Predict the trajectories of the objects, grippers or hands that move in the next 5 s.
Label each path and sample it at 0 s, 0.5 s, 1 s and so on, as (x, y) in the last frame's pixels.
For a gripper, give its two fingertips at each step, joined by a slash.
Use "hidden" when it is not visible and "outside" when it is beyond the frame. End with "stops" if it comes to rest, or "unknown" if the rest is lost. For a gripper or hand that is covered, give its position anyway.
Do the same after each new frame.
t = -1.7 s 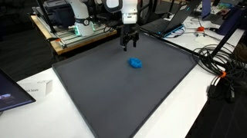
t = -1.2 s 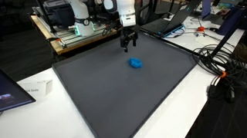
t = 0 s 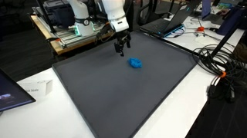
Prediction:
gripper: (123, 56)/(129, 48) (124, 60)/(128, 51) (125, 63)/(128, 54) (124, 64)/(125, 54) (124, 64)/(124, 54) (128, 64)/(127, 54) (131, 62)/(130, 52) (133, 59)/(132, 50) (133, 59)/(131, 50) (133, 60)/(130, 52) (137, 62)/(132, 54)

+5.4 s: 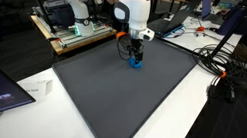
gripper: (137, 64)/(131, 56) (136, 66)/(130, 58) (136, 67)/(130, 60) (134, 66)/(131, 63) (133, 65)/(132, 64) (135, 65)/(131, 61) (138, 61)/(132, 53) (136, 51)/(132, 43) (134, 40)/(135, 33) (133, 32)/(137, 27) (132, 30)/(139, 26)

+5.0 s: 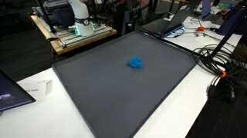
gripper: (132, 30)/(139, 26) (127, 33)/(136, 29) (131, 35)/(139, 30) (129, 42)/(136, 36) (119, 51)/(127, 44) (122, 54)/(128, 47) (127, 57)/(131, 49) (126, 58)/(129, 50) (126, 58)/(128, 50) (129, 58)/(129, 49) (132, 60)/(131, 50)

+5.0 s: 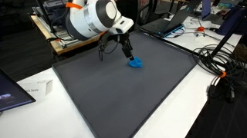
gripper: (132, 60)/(131, 50) (134, 63)/(133, 53) (135, 60)/(134, 49) (133, 59)/(134, 49) (133, 60)/(135, 50) (134, 59)/(136, 50) (133, 59)/(137, 50) (133, 57)/(140, 49) (131, 56)/(140, 49) (125, 55)/(135, 49) (129, 53)/(138, 48)

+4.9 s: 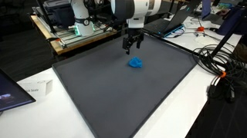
gripper: (128, 54)/(137, 48) (134, 51)/(143, 46) (139, 50)/(146, 45) (139, 55)/(143, 50) (138, 61)/(141, 57) (137, 64)/(139, 59) (136, 66)/(136, 61) (136, 65)/(136, 63) (134, 64)/(134, 64) (132, 64)/(132, 62) (131, 61)/(131, 56)

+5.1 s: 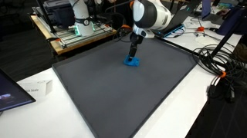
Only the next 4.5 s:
gripper: (129, 60)/(130, 55) (136, 52)/(136, 47) (141, 43)/(142, 42) (140, 42)/(143, 41) (141, 40)/(145, 40) (141, 40)/(145, 41) (134, 44)/(139, 45) (136, 45)/(142, 46) (130, 42)/(138, 44) (132, 42)/(140, 43)

